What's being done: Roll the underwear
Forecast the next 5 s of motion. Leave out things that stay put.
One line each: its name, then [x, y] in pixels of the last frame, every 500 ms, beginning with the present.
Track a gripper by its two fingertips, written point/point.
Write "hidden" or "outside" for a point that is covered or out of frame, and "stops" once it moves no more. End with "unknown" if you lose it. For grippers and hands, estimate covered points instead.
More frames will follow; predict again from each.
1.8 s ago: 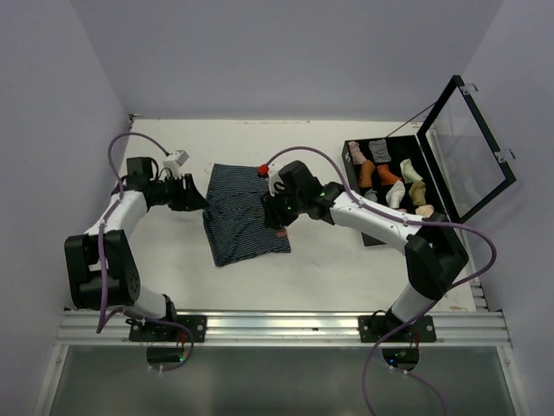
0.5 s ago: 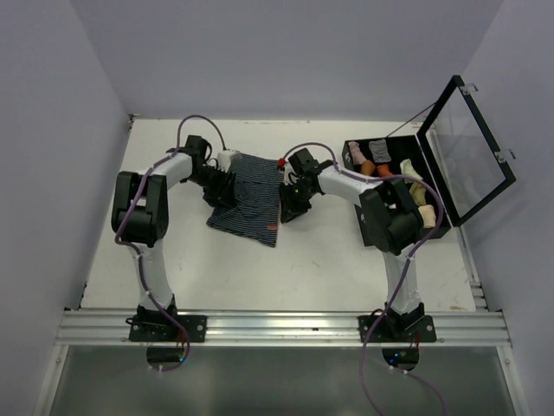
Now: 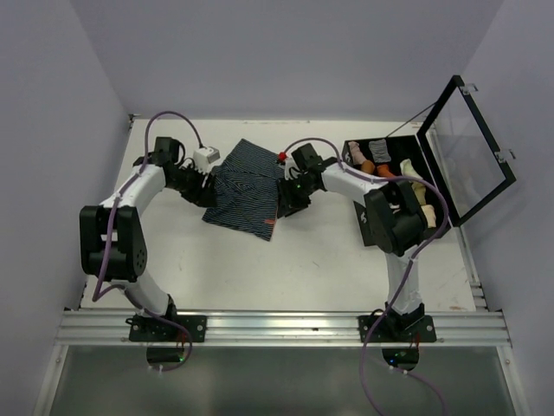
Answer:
dark striped underwear: [248, 190] [248, 190] [248, 190] [248, 190] [248, 190] [248, 191] [244, 195] [245, 205] stops
robot's left gripper: [207, 199]/[217, 205] [207, 209]/[216, 214] [208, 213]/[216, 217] [201, 211]/[211, 215] [212, 218]/[217, 219] [210, 218]/[210, 218] [202, 226]/[202, 226] [199, 235]/[203, 238] [202, 205]/[207, 207] [206, 208]/[213, 208] [208, 212]/[215, 212]
robot's right gripper: [278, 217]/[284, 216] [271, 222]/[277, 220] [267, 231]/[275, 224] [259, 240]/[266, 229] [260, 243]/[266, 232] [264, 240]/[267, 234] [267, 242]/[269, 237] [272, 254]/[274, 247] [270, 244]/[272, 240] [275, 251]/[277, 248] [275, 252]/[277, 249]

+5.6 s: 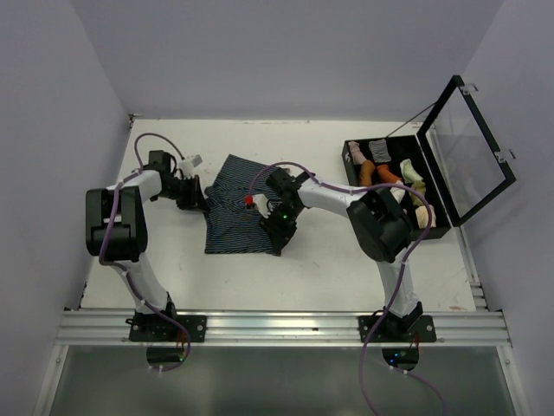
robot's left gripper: [210, 210]/[210, 210] [201, 207]/[204, 207] [196, 178]/[205, 185] [217, 143]/[226, 149] [227, 148]/[236, 152] [231, 157]/[236, 159] [234, 160]/[234, 160] [235, 160]/[235, 160] [236, 161]/[236, 161] [225, 145]/[225, 145] [219, 163]/[219, 163]
robot's right gripper: [276, 253]/[277, 250] [277, 255]/[278, 252] [271, 222]/[276, 215] [289, 177]/[298, 175] [289, 179]/[299, 178] [286, 178]/[293, 178] [290, 177]/[298, 177] [284, 174]/[293, 177] [287, 177]/[287, 177] [286, 160]/[286, 160] [281, 173]/[281, 173]

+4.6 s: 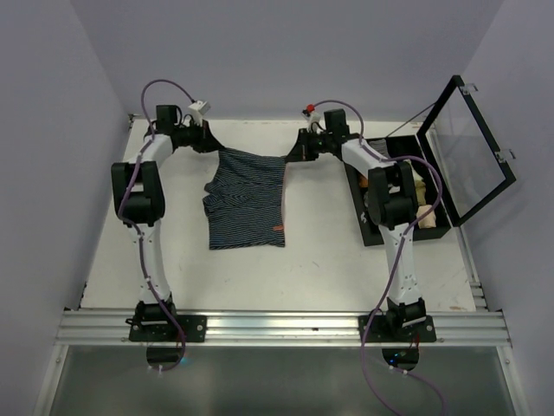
dark striped underwear: [248, 199] [248, 215] [249, 227] [249, 237] [248, 244] [250, 237] [253, 229] stops
robot's left gripper: [223, 147]/[223, 147] [218, 175]/[218, 175] [214, 222]/[214, 222] [213, 241]/[213, 241] [209, 232]/[210, 241] [229, 218]/[230, 220] [224, 211]/[227, 214] [278, 196]/[281, 201] [288, 213]/[292, 219] [292, 218]/[294, 222] [290, 219]/[290, 219]
robot's right gripper: [286, 161]/[286, 161] [278, 185]/[278, 185] [281, 223]/[281, 223] [280, 240]/[280, 239] [280, 254]/[278, 245] [273, 240]/[274, 239] [262, 177]/[263, 175] [305, 203]/[307, 203] [306, 222]/[306, 222] stops

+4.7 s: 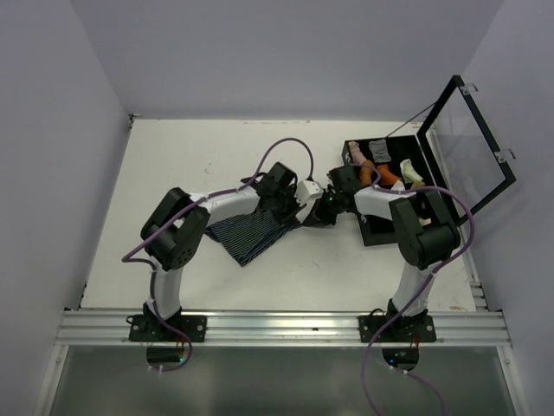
robot's left gripper: [293, 220]/[293, 220] [292, 211]/[292, 211] [295, 224]/[295, 224] [298, 233]/[298, 233] [289, 219]/[289, 219] [290, 220]/[290, 220] [289, 222]/[289, 222] [295, 239]/[295, 239] stops
robot's right gripper: [304, 224]/[304, 224] [303, 224]/[303, 224] [303, 224]/[303, 224] [302, 224]/[302, 224] [298, 218]/[298, 218] [286, 210]/[286, 210] stops

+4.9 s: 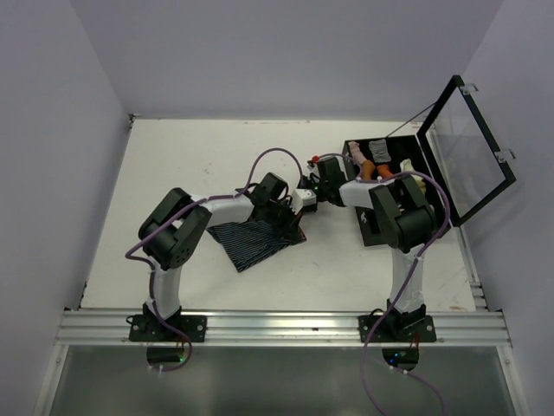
robot's left gripper: [298, 240]/[298, 240] [296, 237]/[300, 243] [287, 209]/[290, 217] [239, 253]/[240, 256] [239, 256]/[240, 261] [240, 260]/[241, 263] [241, 258]/[241, 258] [246, 272]/[246, 272] [253, 272]/[254, 273] [240, 249]/[240, 260] [241, 219]/[246, 234]
robot's right gripper: [284, 209]/[284, 209] [291, 199]/[292, 199] [297, 203]/[297, 203] [290, 233]/[290, 233] [292, 236]/[292, 236] [292, 236]/[292, 236] [292, 236]/[292, 236] [292, 236]/[292, 236] [294, 235]/[294, 235] [295, 233]/[295, 233] [285, 201]/[286, 201]

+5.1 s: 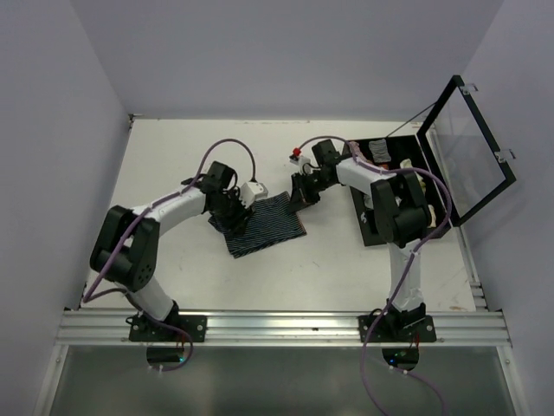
dark striped underwear: [260, 224] [249, 229] [249, 229] [251, 223] stops
robot's left gripper: [238, 223]/[244, 232] [232, 212]/[239, 221] [245, 200]/[253, 206] [235, 208]/[242, 207] [221, 192]/[229, 202] [206, 204]/[215, 219] [202, 205]/[211, 219] [201, 207]/[208, 220] [207, 224]/[207, 243] [221, 233]/[217, 249] [219, 243]/[219, 244]
robot's right gripper: [288, 212]/[288, 212] [275, 239]/[275, 239] [263, 206]/[268, 207] [279, 217]/[282, 218] [282, 214]/[284, 209] [288, 264]/[285, 251] [286, 261]/[279, 245] [276, 252]/[273, 247] [275, 250]/[274, 249] stops

